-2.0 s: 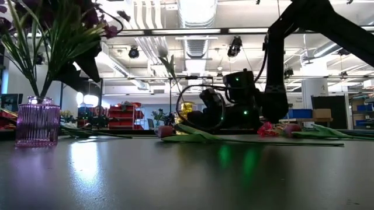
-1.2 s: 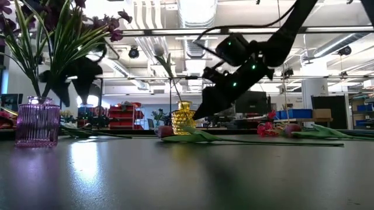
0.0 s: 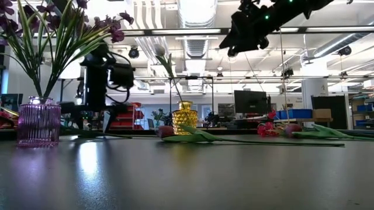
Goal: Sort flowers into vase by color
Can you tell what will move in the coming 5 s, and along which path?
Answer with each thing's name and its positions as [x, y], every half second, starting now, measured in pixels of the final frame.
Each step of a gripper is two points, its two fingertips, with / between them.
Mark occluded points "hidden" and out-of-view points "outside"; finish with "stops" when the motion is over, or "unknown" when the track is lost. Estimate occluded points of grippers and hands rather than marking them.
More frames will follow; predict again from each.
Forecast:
white tulip: [93, 132] [104, 118] [123, 70] [156, 29] [184, 31] [191, 51] [185, 66] [178, 71] [173, 77] [172, 80] [172, 80]
left gripper: [82, 135]/[104, 134] [100, 115]/[110, 114] [122, 62]/[127, 61] [156, 16]/[161, 14] [187, 14]/[191, 12] [195, 35]/[200, 34] [188, 48]/[197, 45] [171, 48]/[183, 39] [158, 38]/[168, 23] [135, 45]/[146, 32] [102, 65]/[116, 61]
right gripper: [219, 47]/[228, 55] [224, 30]/[233, 39] [224, 11]/[232, 24] outside outside outside outside [231, 0]/[235, 1] stops

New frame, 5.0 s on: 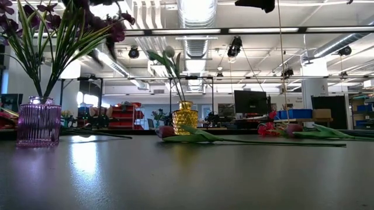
red flower sprig: [50, 126] [50, 126] [51, 126] [54, 125] [53, 127] [82, 91] [141, 19] [173, 20] [197, 38] [195, 59] [197, 58]
left gripper: [102, 65]/[116, 61] [56, 102]/[76, 102] [42, 126]/[64, 125] [51, 131]/[65, 130] [60, 132]/[65, 132] [88, 97]/[93, 97] [136, 24]/[141, 22] [167, 24]/[171, 23] [192, 44]/[197, 43] [187, 61]/[194, 59] [181, 57]/[190, 51]
right gripper: [231, 0]/[235, 4] [218, 7]/[227, 23] [217, 13]/[226, 30] [219, 11]/[226, 27] [219, 12]/[226, 27] [220, 0]/[226, 3] outside outside outside outside [255, 29]/[282, 29]

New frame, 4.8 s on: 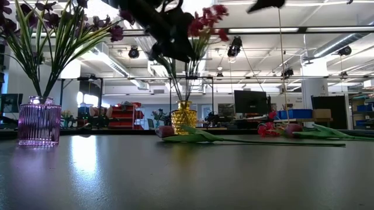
red flower sprig: [301, 130] [301, 130] [287, 118] [273, 106] [259, 93] [239, 19] [220, 5] [179, 12] [180, 30] [181, 48] [179, 57]
purple tulip: [330, 134] [330, 134] [328, 134] [326, 134] [323, 134] [302, 134] stops
left gripper: [187, 62]/[196, 58] [172, 48]/[181, 40] [156, 39]/[168, 28] [140, 30]/[154, 17] [124, 20]/[141, 5] [93, 15]/[102, 4] [81, 9]/[90, 3] [82, 10]/[91, 3] outside outside outside
right gripper: [247, 13]/[278, 8] [268, 54]/[289, 61] [261, 64]/[277, 68] [255, 73]/[265, 76] [248, 83]/[252, 84] [230, 20]/[234, 23] outside outside outside [173, 34]/[187, 39] [179, 47]/[192, 52]

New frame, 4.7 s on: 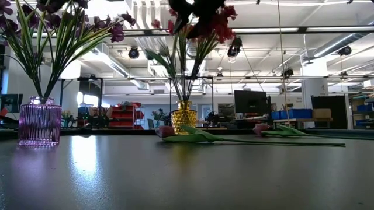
red flower sprig: [182, 55] [177, 58] [172, 60] stops
purple tulip: [231, 138] [231, 138] [231, 138] [215, 115] [189, 76] hidden hidden hidden hidden [50, 4] [50, 9]
right gripper: [173, 34]/[187, 39] [182, 56]/[195, 60] [192, 77]/[204, 81] [186, 79]/[196, 82] [171, 68]/[177, 70] outside outside outside outside outside outside

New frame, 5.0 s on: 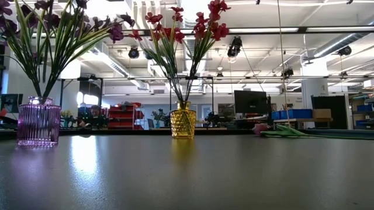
purple tulip: [50, 9] [49, 19] [49, 29] [49, 40] [50, 44] stops
purple tulip: [303, 134] [303, 134] [303, 134] [303, 134] [303, 134] [303, 134] [302, 134] [294, 125] [294, 68] [310, 2] hidden
right gripper: outside outside outside [43, 20]/[53, 21] [255, 35]/[269, 40] [276, 90]/[286, 93] [288, 129]/[294, 129] [280, 128]/[283, 126] [269, 113]/[273, 111] outside outside

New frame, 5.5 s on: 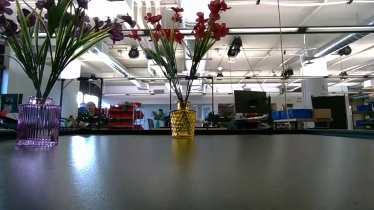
purple tulip: [50, 44] [54, 45] [59, 46] stops
purple tulip: hidden hidden hidden [59, 13] [55, 23] [52, 35] [50, 46] stops
right gripper: outside outside outside [55, 13]/[61, 13] [49, 21]/[56, 21] [41, 21]/[54, 20] [34, 22]/[51, 19] outside outside outside outside

